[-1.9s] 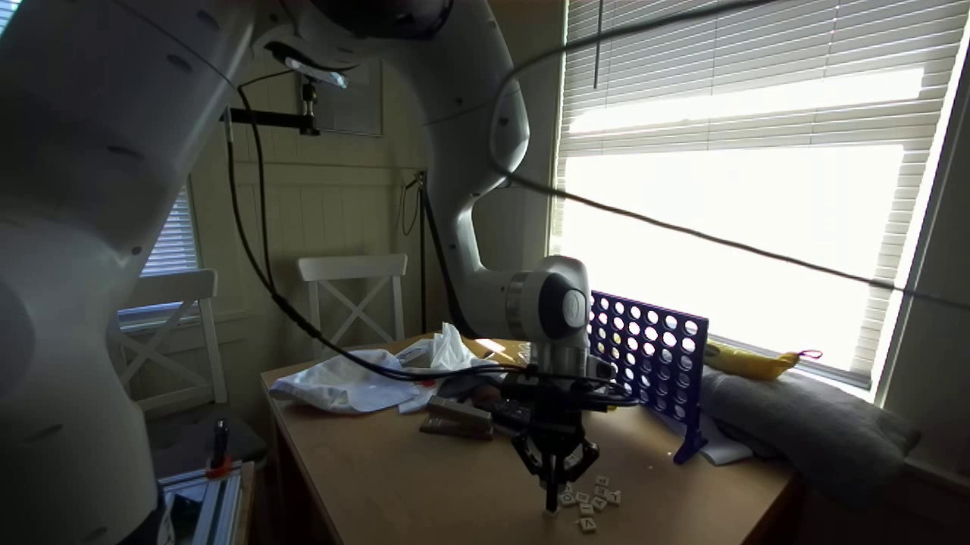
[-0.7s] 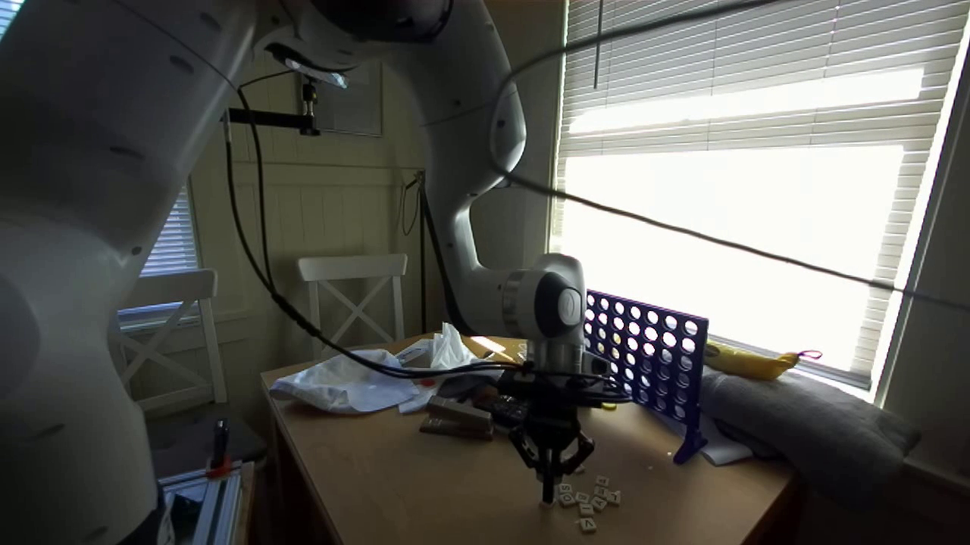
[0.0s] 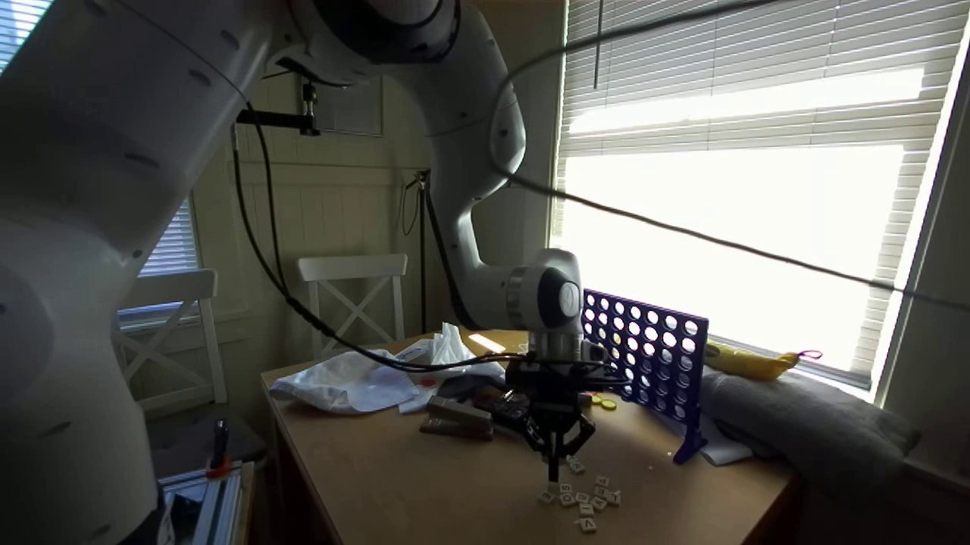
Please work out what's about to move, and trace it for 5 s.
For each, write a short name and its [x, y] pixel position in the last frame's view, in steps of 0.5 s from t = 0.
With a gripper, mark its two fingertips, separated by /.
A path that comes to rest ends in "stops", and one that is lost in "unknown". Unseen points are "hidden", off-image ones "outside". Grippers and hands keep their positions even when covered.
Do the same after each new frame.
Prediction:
small white letter tile: [547, 498] [547, 498] [547, 498] [547, 498] [547, 498] [547, 498] [549, 495] [554, 490] [560, 486] [566, 484] [571, 483]
gripper: [555, 478]/[555, 478] [556, 478]/[556, 478] [551, 490]/[550, 490] [547, 498]/[546, 498] [545, 501]/[545, 501] [547, 501]/[546, 501] [549, 497]/[549, 497] [554, 491]/[554, 491] [561, 486]/[561, 486] [568, 483]/[567, 483] [574, 483]/[573, 483]

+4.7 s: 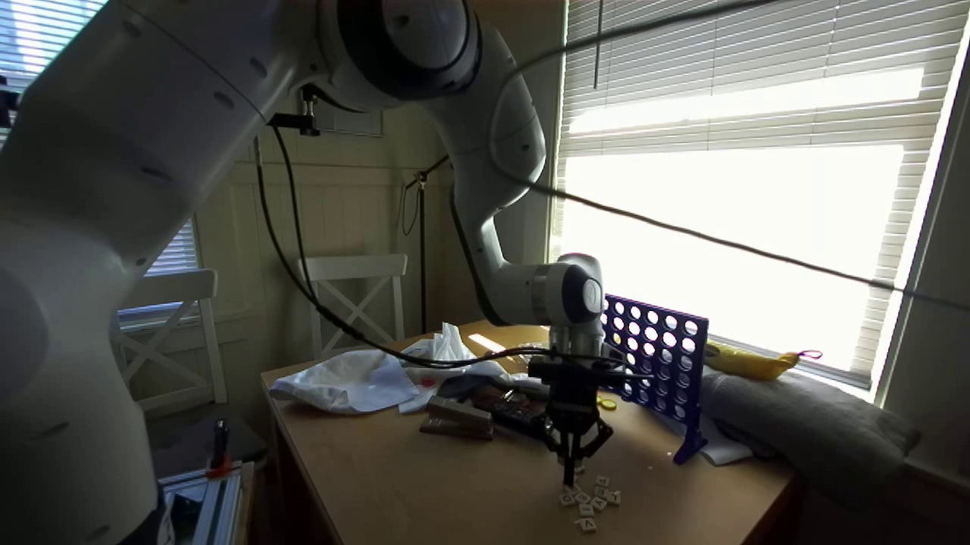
gripper: [571, 483]/[570, 483] [577, 483]/[577, 483] [582, 483]/[581, 483] [585, 484]/[584, 484] [588, 482]/[588, 482] stops

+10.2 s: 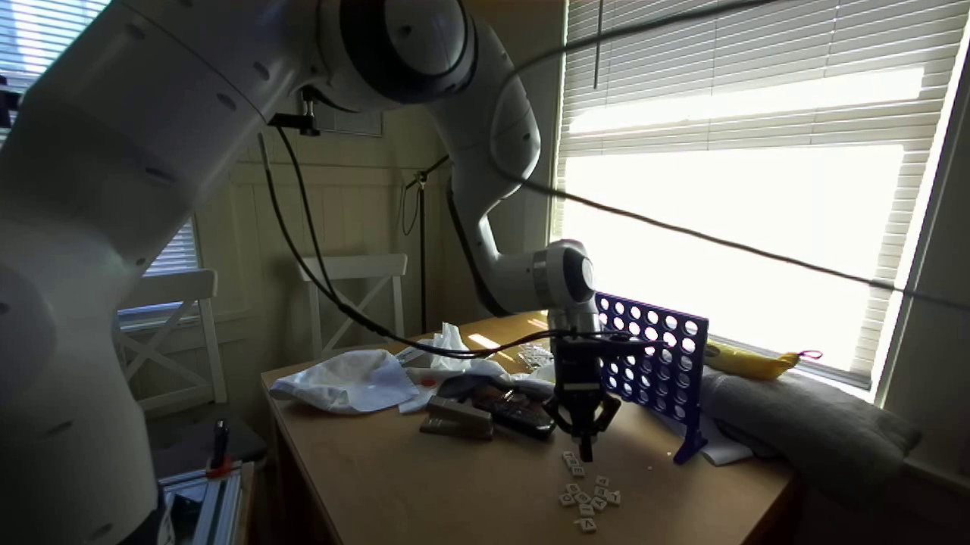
small white letter tile: [600, 490] [600, 490] [600, 490] [600, 490] [600, 490] [600, 490] [600, 490] [597, 492] [591, 493] [583, 492] [578, 491]
gripper: [588, 461]/[588, 461] [591, 468]/[591, 468] [597, 471]/[596, 471] [600, 477]/[600, 477] [604, 482]/[603, 482] [603, 485]/[603, 485] [603, 492]/[602, 492] [601, 493]/[600, 493] [593, 493]/[593, 493] [584, 491]/[583, 491] [579, 489]/[578, 488]

